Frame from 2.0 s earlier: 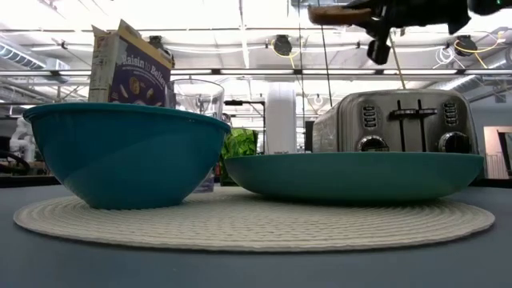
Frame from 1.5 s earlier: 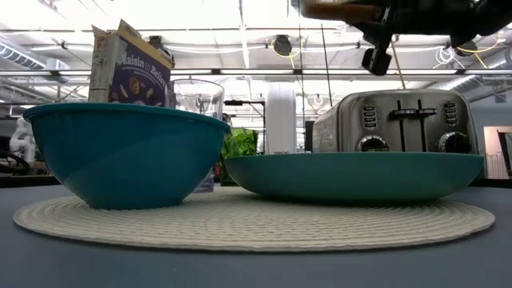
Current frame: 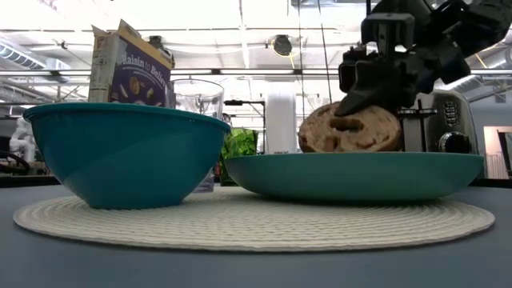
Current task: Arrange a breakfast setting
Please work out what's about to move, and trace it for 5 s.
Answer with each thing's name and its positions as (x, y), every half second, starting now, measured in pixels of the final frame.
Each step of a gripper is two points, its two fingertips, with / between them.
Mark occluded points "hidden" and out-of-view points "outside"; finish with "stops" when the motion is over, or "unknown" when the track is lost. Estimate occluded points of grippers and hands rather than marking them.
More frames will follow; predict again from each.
raisin bagel half: (350, 129) (346, 135) (343, 141) (340, 146) (340, 150) (340, 152) (338, 152) hidden hidden hidden hidden
robot's right gripper: (329, 106)/(330, 115) (324, 126)/(327, 133) (324, 126)/(327, 134) (324, 126)/(327, 134) (323, 123)/(328, 138) (321, 117)/(329, 143) (327, 110)/(330, 139) (335, 110)/(339, 133) (345, 48)/(341, 78) (356, 2)/(346, 34) outside/(408, 21)

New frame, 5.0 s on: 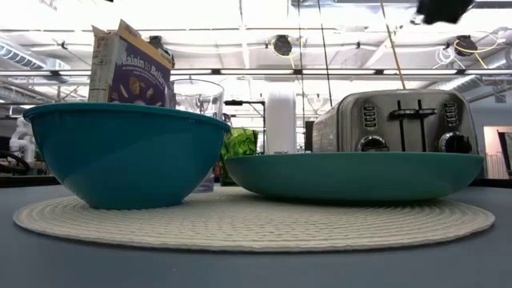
robot's right gripper: outside/(408, 21) outside outside outside outside outside outside outside outside stops

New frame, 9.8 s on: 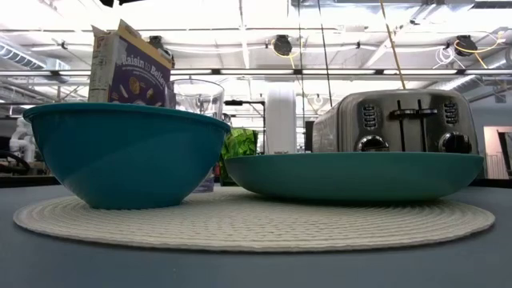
robot's right gripper: outside outside outside outside outside outside outside outside outside outside outside/(307, 2)

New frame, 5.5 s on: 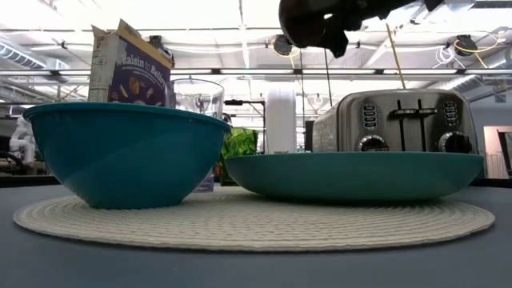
brown bagel half: (302, 18) (298, 21) (294, 24) (291, 25) (290, 24) (290, 24) (290, 25) (285, 31) (266, 68) (257, 95) (263, 100)
robot's left gripper: outside (275, 15)/outside (278, 26)/outside (274, 30)/(287, 2) (275, 29)/outside (278, 23)/(284, 6) (278, 23)/(284, 6) (277, 25)/(284, 9) (255, 62)/(262, 52) (249, 97)/(257, 89) (251, 93)/(262, 83)
robot's right gripper: (288, 18)/(291, 38) (278, 32)/(282, 50) (278, 33)/(282, 51) (276, 23)/(279, 43) (276, 23)/(279, 43) (276, 23)/(279, 43) (276, 22)/(279, 44) (281, 28)/(285, 56) (306, 26)/(305, 53) (308, 19)/(307, 47) (307, 17)/(306, 44)

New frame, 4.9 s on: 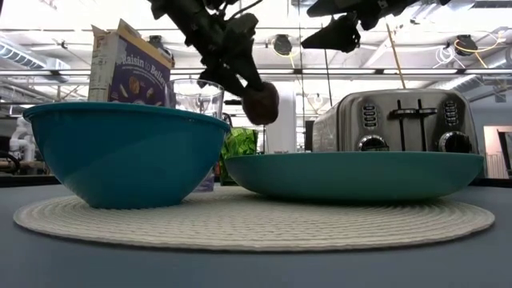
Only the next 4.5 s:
brown bagel half: (260, 103) (276, 86) (265, 115) (262, 136) (265, 137) (279, 136) (289, 138) (294, 145) (298, 151) (301, 154)
robot's left gripper: (249, 99)/(260, 89) (262, 83)/(275, 71) (250, 109)/(264, 101) (252, 127)/(266, 121) (252, 131)/(266, 125) (265, 127)/(281, 122) (282, 133)/(300, 127) (286, 147)/(304, 144) (287, 149)/(305, 146) (292, 138)/(309, 134)
robot's right gripper: (307, 17)/(306, 44) (307, 17)/(305, 44) (308, 19)/(306, 45) (308, 20)/(306, 46) (309, 21)/(307, 47) (309, 22)/(307, 48) (317, 10)/(313, 37) (321, 13)/(317, 40) (330, 15)/(324, 41) (333, 11)/(326, 38)

